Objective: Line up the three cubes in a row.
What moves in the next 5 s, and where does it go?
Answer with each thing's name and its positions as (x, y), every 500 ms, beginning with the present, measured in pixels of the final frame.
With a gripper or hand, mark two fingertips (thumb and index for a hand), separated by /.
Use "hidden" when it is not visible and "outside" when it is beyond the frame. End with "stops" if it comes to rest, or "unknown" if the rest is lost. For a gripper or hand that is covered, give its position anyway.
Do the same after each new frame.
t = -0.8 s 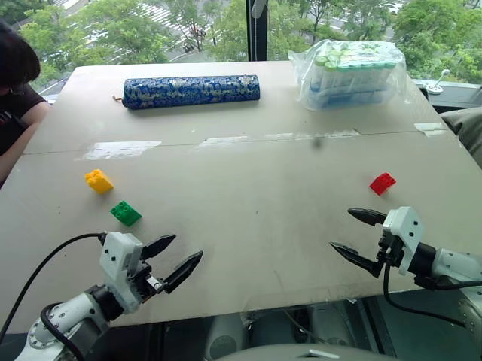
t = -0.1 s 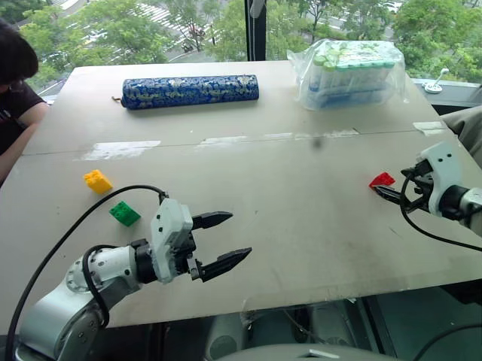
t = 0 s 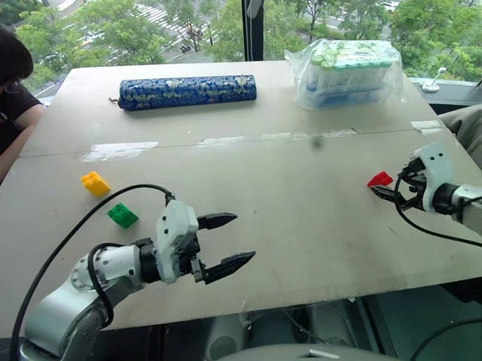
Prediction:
red cube: (383, 183) (376, 186) (292, 179) (281, 186) (275, 190) (279, 189) stops
green cube: (125, 214) (125, 214) (125, 214) (125, 214) (125, 214) (125, 214) (132, 211) (169, 200) (206, 189) (215, 189) (216, 190)
left gripper: (237, 217)/(255, 253) (232, 218)/(252, 253) (221, 222)/(242, 256) (209, 229)/(232, 262) (197, 223)/(221, 256) (138, 217)/(172, 231) (109, 204)/(146, 211) (159, 193)/(181, 205) (208, 183)/(217, 198) (220, 181)/(223, 200) (221, 178)/(223, 203)
right gripper: (400, 172)/(370, 187) (372, 179)/(367, 184) (288, 167)/(285, 186) (275, 175)/(276, 193) (266, 174)/(270, 200) (285, 178)/(286, 217) (302, 185)/(301, 233) (310, 188)/(305, 235) (318, 192)/(308, 237) (322, 195)/(310, 238) (326, 196)/(312, 238)
bystander's hand: outside outside outside outside outside outside (6, 161)/(7, 173) (24, 139)/(21, 153) (42, 117)/(36, 133) outside outside

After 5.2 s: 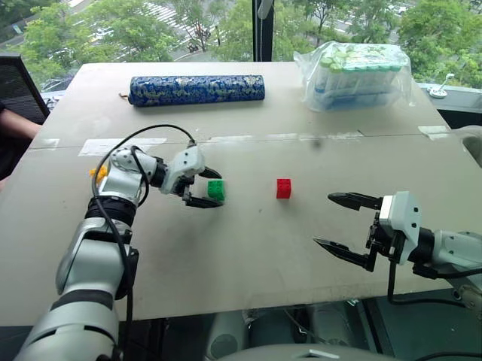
yellow cube: (99, 181) (99, 181) (99, 179) (99, 177) (166, 175) (171, 196) stops
left gripper: (222, 178)/(223, 204) (105, 159)/(139, 166) (84, 176)/(111, 168) (92, 174)/(108, 168) (170, 165)/(180, 176) (180, 187)/(182, 201) (182, 188)/(185, 202) (184, 186)/(186, 200) (176, 183)/(181, 201) (166, 179)/(177, 201) (156, 175)/(172, 202)
right gripper: (328, 196)/(313, 238) (313, 186)/(303, 229) (309, 187)/(301, 229) (310, 185)/(302, 228) (312, 187)/(303, 231) (312, 191)/(300, 235) (316, 190)/(304, 233) (316, 194)/(305, 238) (316, 193)/(305, 237) stops

